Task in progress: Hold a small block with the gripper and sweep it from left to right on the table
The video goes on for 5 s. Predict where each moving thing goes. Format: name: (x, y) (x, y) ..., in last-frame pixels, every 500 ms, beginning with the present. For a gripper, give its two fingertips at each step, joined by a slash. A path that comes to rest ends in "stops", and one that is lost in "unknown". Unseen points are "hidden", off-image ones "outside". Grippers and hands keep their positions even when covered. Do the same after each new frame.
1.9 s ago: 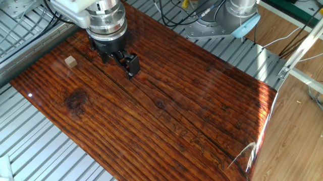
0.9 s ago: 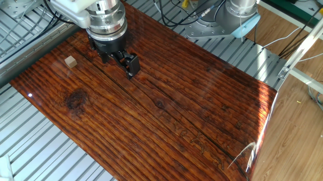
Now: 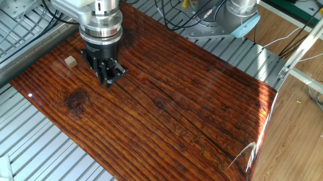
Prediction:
gripper: (105, 82)/(105, 82) (102, 85)/(102, 85) (103, 86)/(103, 85) (106, 87)/(106, 86) (107, 84)/(106, 83) (109, 84)/(108, 84) (114, 78)/(114, 78) (118, 74)/(118, 73) (119, 75)/(119, 75) (123, 78)/(123, 78) (125, 77)/(125, 77)

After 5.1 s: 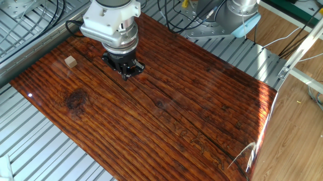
gripper: (125, 77)/(125, 77) (123, 77)/(123, 77) (123, 76)/(122, 76) (123, 74)/(122, 74) (113, 74)/(108, 72) (92, 67)/(82, 64) (84, 65)/(71, 62) (83, 67)/(72, 62) (77, 66)/(68, 60) (72, 65)/(64, 59) (71, 66)/(63, 60)

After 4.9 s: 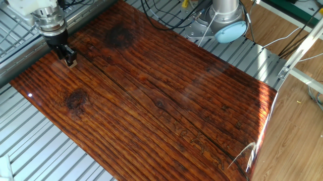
gripper: (71, 66)/(63, 60) (73, 67)/(63, 60) (74, 66)/(65, 59) (74, 67)/(65, 60) (74, 67)/(66, 60) (74, 68)/(67, 61) (76, 67)/(69, 61) (74, 66)/(70, 62) (72, 63)/(72, 63) stops

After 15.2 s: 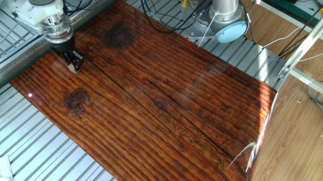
small wooden block: (75, 68) (75, 68) (76, 69) (76, 69) (77, 70) (77, 70) (77, 70) (78, 71) (79, 71) (80, 73) (82, 74)
gripper: (76, 69)/(75, 69) (77, 70)/(77, 70) (78, 71)/(78, 71) (78, 72)/(78, 72) (79, 72)/(79, 72) (80, 73)/(80, 73) (81, 74)/(81, 73) (82, 74)/(81, 74) (82, 74)/(82, 74) stops

